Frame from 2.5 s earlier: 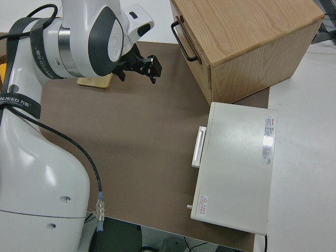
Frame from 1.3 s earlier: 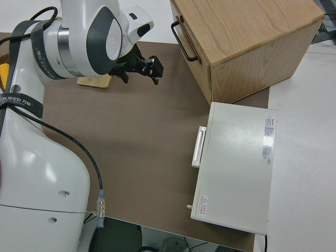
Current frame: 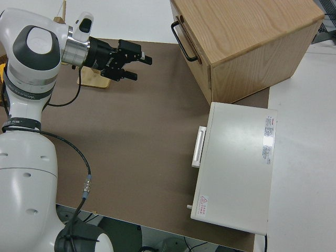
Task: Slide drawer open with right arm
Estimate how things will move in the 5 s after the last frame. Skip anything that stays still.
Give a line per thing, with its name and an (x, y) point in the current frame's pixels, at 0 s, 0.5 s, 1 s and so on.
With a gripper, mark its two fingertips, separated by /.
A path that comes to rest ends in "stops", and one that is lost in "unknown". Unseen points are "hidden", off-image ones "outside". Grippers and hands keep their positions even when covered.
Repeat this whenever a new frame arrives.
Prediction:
wooden drawer with black handle: (224, 29) (224, 29) (224, 29) (224, 29) (224, 29) (224, 29) (224, 29) (223, 29) (212, 34) (191, 44) (179, 49)
small green box: hidden hidden hidden hidden hidden hidden hidden hidden hidden (179, 61) (167, 67)
black robot gripper: (152, 61)/(137, 77) (149, 47)/(142, 67) (148, 36)/(147, 59) (153, 32)/(155, 55) (166, 32)/(170, 51) (178, 32)/(182, 48) (181, 36)/(184, 44) (182, 39)/(183, 43) (171, 43)/(173, 48) (149, 53)/(151, 57) (137, 59)/(139, 64)

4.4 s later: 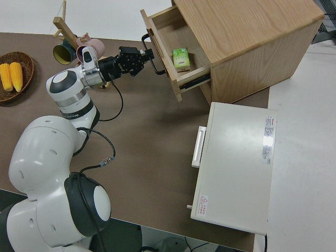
wooden drawer with black handle: (193, 43) (181, 48) (170, 54) (158, 59) (157, 59) stops
small green box: (181, 60) (169, 66) (157, 71) (146, 77) (145, 77) stops
black robot gripper: (152, 51)/(153, 56) (140, 58)/(141, 62) (128, 64)/(130, 69) (116, 70)/(118, 75) (111, 67)/(116, 78) (106, 65)/(114, 80) (103, 65)/(112, 81) (101, 66)/(107, 81) (98, 71)/(93, 81) (94, 75)/(79, 82) (112, 77)/(89, 80)

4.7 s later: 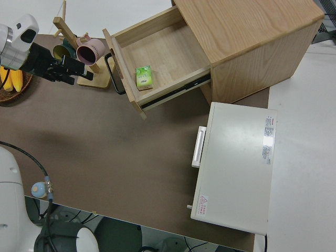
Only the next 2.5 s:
black robot gripper: (93, 77)/(74, 82) (122, 77)/(96, 79) (150, 77)/(117, 77) (166, 78)/(133, 78) (179, 79)/(146, 78) (172, 76)/(140, 75)

